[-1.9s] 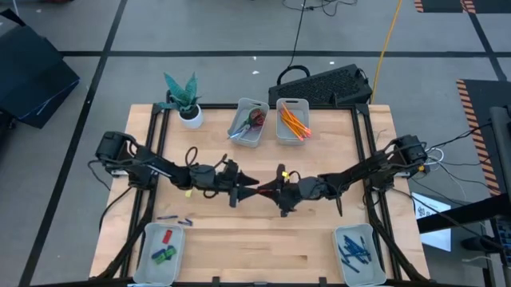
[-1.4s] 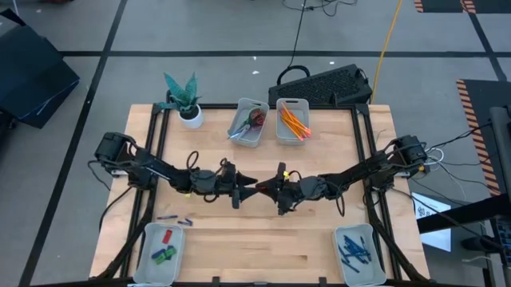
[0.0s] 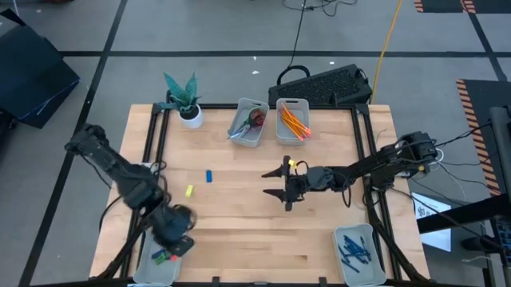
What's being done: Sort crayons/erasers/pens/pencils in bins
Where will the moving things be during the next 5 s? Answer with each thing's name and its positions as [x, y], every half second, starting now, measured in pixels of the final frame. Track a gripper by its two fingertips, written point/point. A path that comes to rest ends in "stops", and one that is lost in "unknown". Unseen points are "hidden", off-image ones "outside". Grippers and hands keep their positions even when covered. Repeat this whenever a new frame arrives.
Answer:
red eraser: [173, 257] [168, 251] [163, 245] [161, 242] [161, 242] [161, 242] [161, 242] [161, 242] hidden hidden [160, 241]
yellow eraser: [189, 191] [189, 191] [189, 191] [189, 191] hidden hidden hidden hidden hidden hidden [163, 247]
robot's left gripper: [176, 252]/[176, 252] [155, 251]/[156, 252] [147, 245]/[156, 252] [186, 187]/[196, 192] [186, 189]/[198, 192] [186, 191]/[191, 194] [187, 191]/[190, 193] [186, 210]/[190, 212] [158, 251]/[163, 252] [160, 236]/[172, 239] [207, 170]/[217, 177]
robot's right gripper: [262, 191]/[261, 177] [263, 192]/[262, 179] [264, 188]/[263, 175] [270, 189]/[269, 176] [270, 189]/[269, 176] [270, 187]/[269, 174] [270, 187]/[270, 174] [270, 184]/[270, 171] [270, 183]/[270, 170] [273, 184]/[274, 171] [273, 184]/[274, 171]

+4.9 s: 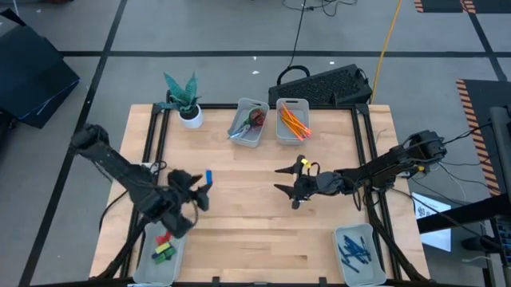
robot's left gripper: [203, 176]/[213, 182] [207, 173]/[219, 174] [202, 175]/[213, 174] [205, 170]/[209, 170] [205, 180]/[207, 180] [213, 176]/[218, 180] [215, 174]/[218, 183] [214, 175]/[215, 179] [220, 173]/[222, 181] [216, 173]/[219, 185] [215, 174]/[218, 184]

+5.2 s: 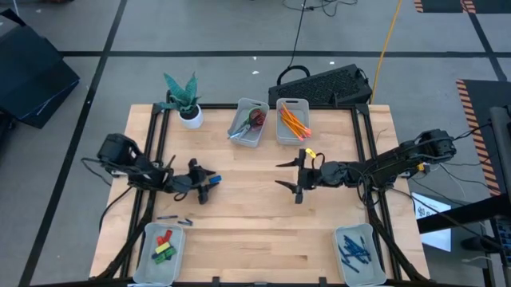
blue eraser: [215, 179] [216, 178] [224, 192] hidden hidden [159, 269] stops
blue crayon: [184, 223] [184, 223] [184, 223] [184, 223] [184, 223] [184, 223] [184, 223] [184, 223] [185, 222] [185, 220] [219, 217]
robot's left gripper: [215, 174]/[218, 184] [217, 179]/[219, 181] [229, 192]/[230, 196] [201, 252]/[203, 256] [160, 257]/[165, 261] [150, 249]/[161, 258] [186, 198]/[193, 209] [181, 208]/[185, 220] [185, 216]/[187, 225] [187, 217]/[187, 219] [223, 212]/[223, 212]
robot's right gripper: [274, 180]/[275, 166] [275, 184]/[276, 170] [276, 185]/[276, 171] [275, 173]/[276, 160] [276, 176]/[277, 162] [278, 184]/[278, 168] [278, 184]/[279, 168] [278, 179]/[279, 164] [280, 179]/[281, 163] [282, 180]/[282, 164] [284, 183]/[284, 168]

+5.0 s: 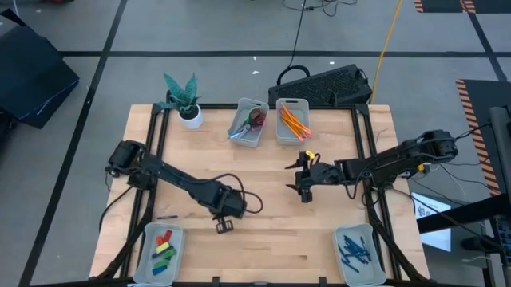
blue crayon: [219, 217] hidden hidden hidden hidden hidden hidden [275, 187] hidden hidden hidden
robot's left gripper: [223, 212]/[223, 212] [243, 200]/[244, 208] [246, 204]/[247, 209] [248, 205]/[248, 206] [269, 184]/[269, 186] [278, 181]/[278, 183] [280, 182]/[281, 185] [263, 184]/[263, 197] [226, 206]/[229, 218] [218, 209]/[223, 220] [214, 205]/[221, 214]
robot's right gripper: [284, 183]/[284, 168] [286, 193]/[285, 177] [288, 202]/[286, 186] [285, 203]/[283, 186] [272, 199]/[273, 183] [268, 193]/[268, 182] [268, 186]/[268, 184] [276, 192]/[276, 191] [343, 239]/[343, 238] [360, 257]/[360, 251] [353, 257]/[354, 246]

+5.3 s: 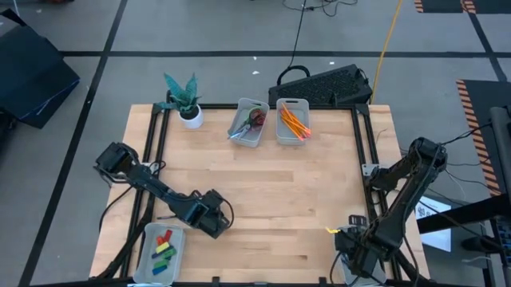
robot's left gripper: [214, 207]/[220, 213] [215, 211]/[216, 212] [253, 207]/[254, 208] [276, 199]/[277, 201] [276, 206]/[276, 208] [276, 207]/[276, 209] [273, 209]/[274, 218] [231, 219]/[233, 231] [194, 220]/[200, 229] [173, 213]/[181, 218] [172, 217]/[179, 222]
robot's right gripper: [352, 254]/[351, 244] [322, 241]/[320, 231] [281, 235]/[280, 224] [270, 217]/[269, 206] [270, 216]/[269, 206] [269, 212]/[269, 205] [268, 215]/[268, 214] [345, 247]/[345, 246] [356, 248]/[356, 242] [330, 240]/[327, 227] [288, 228]/[283, 216]

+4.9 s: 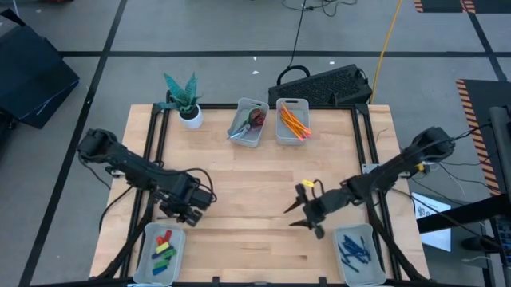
blue crayon: [167, 217] [167, 217] [167, 217] [166, 217] [197, 211] [222, 207] [229, 214] hidden hidden hidden hidden
robot's left gripper: [170, 217]/[177, 222] [171, 210]/[178, 217] [169, 212]/[174, 219] [172, 212]/[172, 213] [185, 204]/[186, 204] [242, 198]/[242, 199] [254, 196]/[255, 199] [258, 199]/[260, 206] [259, 204]/[260, 206] [271, 202]/[271, 203] [285, 196]/[285, 198]
robot's right gripper: [290, 226]/[285, 215] [286, 230]/[281, 219] [287, 227]/[282, 216] [284, 225]/[280, 214] [292, 205]/[289, 194] [291, 201]/[290, 190] [291, 214]/[289, 202] [287, 222]/[286, 211] [287, 222]/[286, 212] [286, 218]/[285, 206] [286, 208]/[285, 195]

